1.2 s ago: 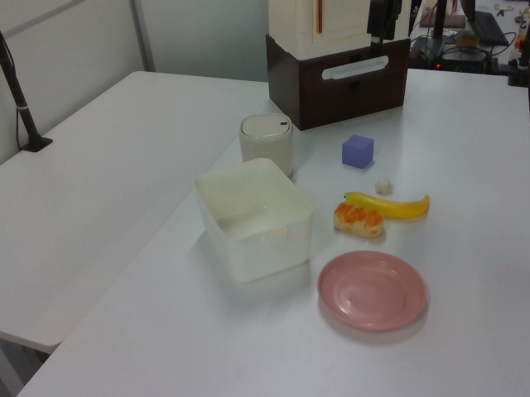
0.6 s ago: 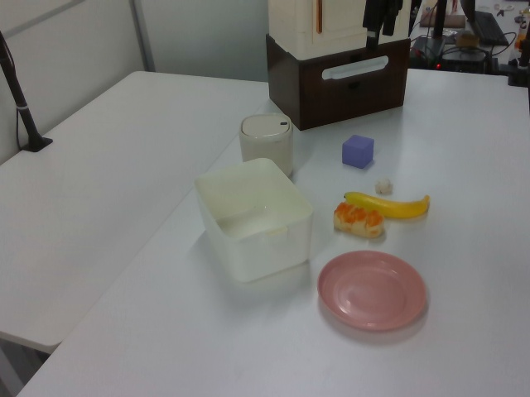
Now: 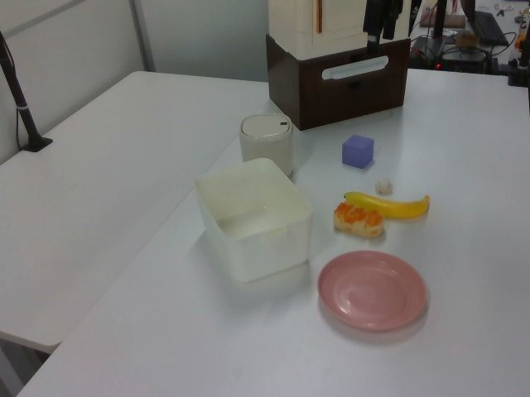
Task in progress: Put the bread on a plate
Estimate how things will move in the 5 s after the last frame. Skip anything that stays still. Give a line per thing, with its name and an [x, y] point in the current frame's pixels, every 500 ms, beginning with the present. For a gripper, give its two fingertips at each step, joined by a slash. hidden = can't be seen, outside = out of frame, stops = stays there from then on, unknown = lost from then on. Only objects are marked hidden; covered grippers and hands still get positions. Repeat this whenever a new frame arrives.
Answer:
orange-topped bread roll: [359, 220] [359, 220] [359, 220] [359, 220] [359, 220] [359, 220] [357, 223] [385, 197] [394, 206] [389, 248] [384, 272]
gripper: [387, 40]/[372, 54] [373, 88]/[360, 104] [378, 168]/[365, 188] [364, 195]/[349, 214] [362, 199]/[345, 218] [364, 202]/[346, 221] [363, 217]/[352, 229] [387, 195]/[385, 199] [398, 205]/[398, 208] [384, 254]/[384, 258] [383, 251]/[380, 279]

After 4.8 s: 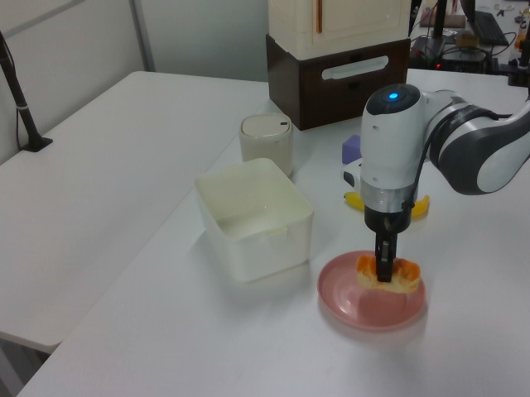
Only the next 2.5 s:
orange-topped bread roll: [388, 274] [378, 270] [376, 265] stops
gripper: [386, 264]/[385, 279] [378, 217]/[371, 250] [371, 133]/[358, 155] [380, 43]/[362, 57] [393, 25]/[376, 37] [383, 41]/[367, 54]

